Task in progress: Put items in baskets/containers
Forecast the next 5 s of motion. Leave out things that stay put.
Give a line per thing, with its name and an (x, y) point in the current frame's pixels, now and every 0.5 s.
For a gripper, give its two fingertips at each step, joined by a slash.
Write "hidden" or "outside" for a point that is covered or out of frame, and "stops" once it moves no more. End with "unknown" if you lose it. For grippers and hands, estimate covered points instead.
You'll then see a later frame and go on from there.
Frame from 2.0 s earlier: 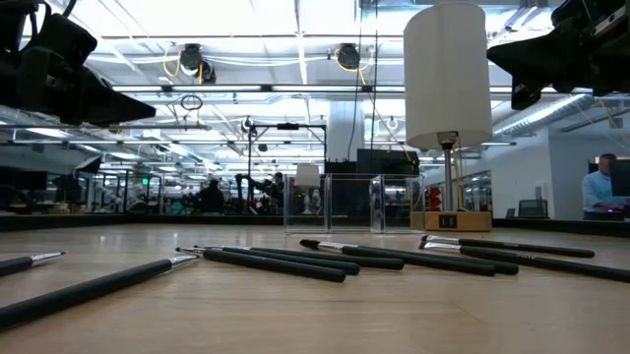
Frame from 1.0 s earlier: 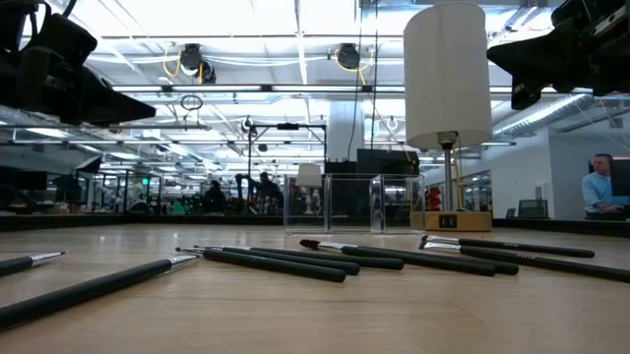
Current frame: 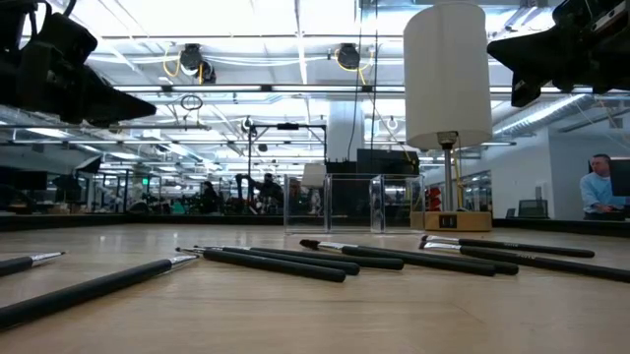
robot's left gripper: (157, 112)/(156, 111) (160, 91)/(159, 88) (165, 18)/(165, 16) outside outside (76, 17)/(77, 17) (124, 79)/(132, 76) (223, 119)/(237, 115) (178, 189)/(245, 176) (158, 214)/(217, 211) (126, 252)/(187, 256)
robot's right gripper: (479, 83)/(479, 83) (479, 82)/(479, 82) (477, 81)/(477, 81) (478, 108)/(478, 108) (478, 84)/(478, 84) (478, 115)/(478, 115) (478, 107)/(478, 107) (477, 99)/(477, 99) stops

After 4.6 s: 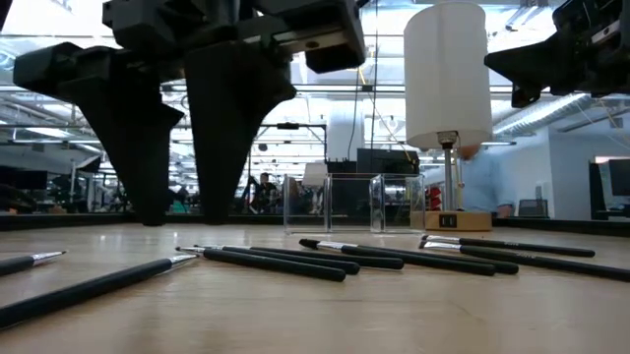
black makeup brush with rounded bristles: (93, 289) (93, 289) (93, 289) (93, 288) (104, 281) (112, 280) (147, 305) (271, 348) hidden hidden hidden
robot's left gripper: (153, 214)/(211, 212) (117, 267)/(178, 273) (110, 276)/(154, 288) (105, 283)/(124, 293) (121, 289)/(122, 297) (89, 297)/(66, 309) (120, 257)/(125, 258) (260, 236)/(305, 213) (242, 183)/(288, 120) outside outside

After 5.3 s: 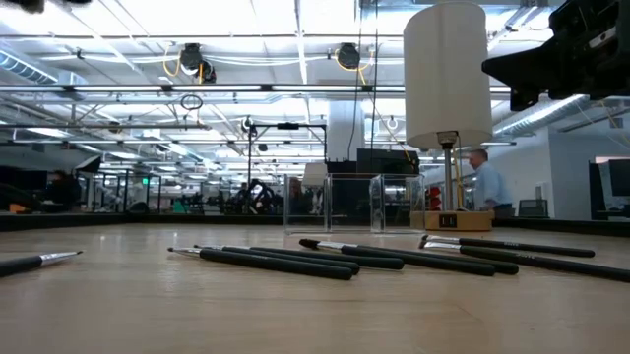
black makeup brush with rounded bristles: hidden hidden hidden (250, 340) (451, 293) (426, 272) (424, 270) (427, 272) (429, 272) (421, 279) (420, 286)
black makeup brush with small tip: (278, 258) (278, 258) (278, 258) (280, 257) (309, 253) (294, 254) stops
robot's left gripper: outside outside outside outside (369, 129)/(370, 127) (515, 88)/(524, 81) (512, 164)/(558, 140) (490, 197)/(522, 188) (471, 249)/(497, 252) (448, 278)/(469, 286) (462, 303)/(467, 305)

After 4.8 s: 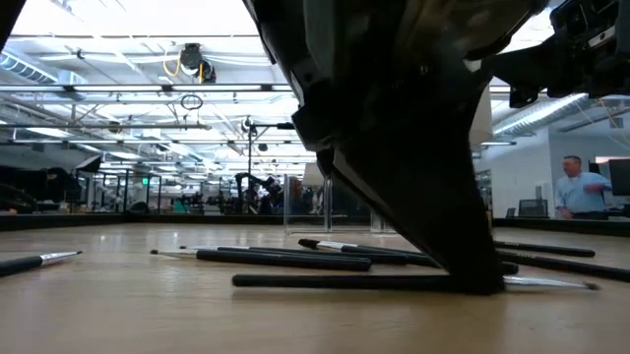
black makeup brush with rounded bristles: (416, 283) (425, 291) (397, 298) (201, 318) (61, 312) (67, 298) (67, 298) (67, 298) (69, 294) stops
robot's left gripper: (457, 296)/(461, 297) (497, 286)/(502, 287) (501, 283)/(504, 284) outside outside (97, 341)/(97, 345) (99, 342)/outside (123, 299)/(125, 308) (146, 294)/(150, 301) (176, 288)/(182, 294) (156, 330)/(173, 339)

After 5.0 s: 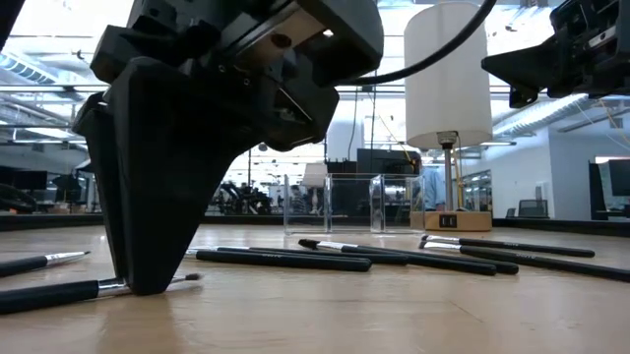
black makeup brush with rounded bristles: (73, 292) (73, 292) (73, 292) (106, 282) (113, 283) (120, 285) stops
robot's left gripper: (156, 330)/(173, 339) (151, 351)/outside (163, 346)/(164, 347) (227, 271)/(227, 272) (238, 232)/(238, 232) (257, 183)/(258, 182) (325, 75)/(326, 75) outside outside (196, 0)/outside (185, 17)/(184, 17)
robot's right gripper: (475, 98)/(475, 98) (475, 98)/(475, 98) (475, 99)/(475, 99) (475, 98)/(475, 98) (475, 98)/(475, 98) (475, 98)/(475, 98) (475, 101)/(475, 101) (475, 106)/(475, 106) (477, 100)/(477, 100) (477, 101)/(477, 101) (477, 83)/(477, 83)

